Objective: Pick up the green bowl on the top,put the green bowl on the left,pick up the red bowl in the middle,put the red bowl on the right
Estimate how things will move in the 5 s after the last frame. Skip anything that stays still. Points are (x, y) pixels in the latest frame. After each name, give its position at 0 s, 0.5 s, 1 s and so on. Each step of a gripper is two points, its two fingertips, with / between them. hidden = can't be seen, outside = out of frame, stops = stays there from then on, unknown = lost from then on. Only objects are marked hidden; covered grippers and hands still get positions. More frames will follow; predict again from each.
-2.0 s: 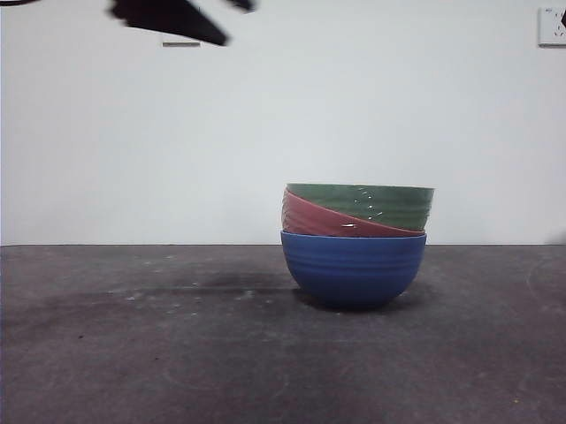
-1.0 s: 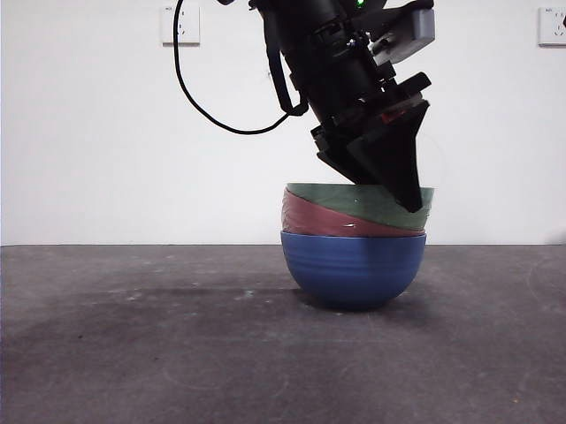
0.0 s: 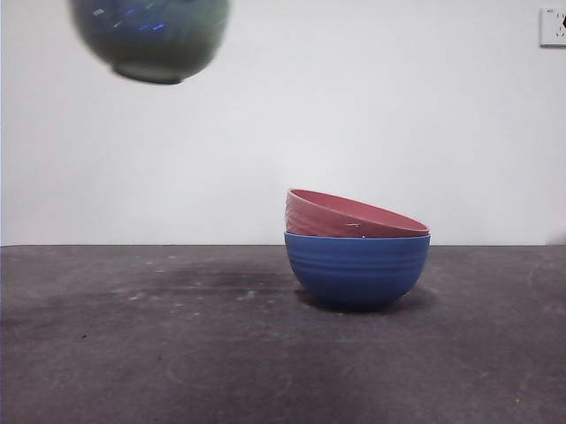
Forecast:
green bowl: (149, 34) (117, 171) (108, 256) (108, 276) stops
red bowl: (355, 235) (355, 235) (355, 235) (355, 235) (355, 235) (354, 223) (347, 155) (325, 121) (278, 252) (259, 306) (259, 306)
left gripper: outside (164, 154)/(171, 153) (160, 231)/(167, 230) (116, 175)/(143, 167) (43, 66)/(101, 48) outside outside outside outside outside outside
right gripper: (564, 24)/(564, 39) (557, 42)/(564, 57) (539, 62)/(564, 77) (454, 46)/(487, 65) (325, 97)/(354, 110) (282, 208)/(310, 202) (285, 128)/(292, 126) (244, 87)/(259, 81) (175, 228)/(220, 211) (276, 78)/(307, 79) (492, 20)/(531, 0)

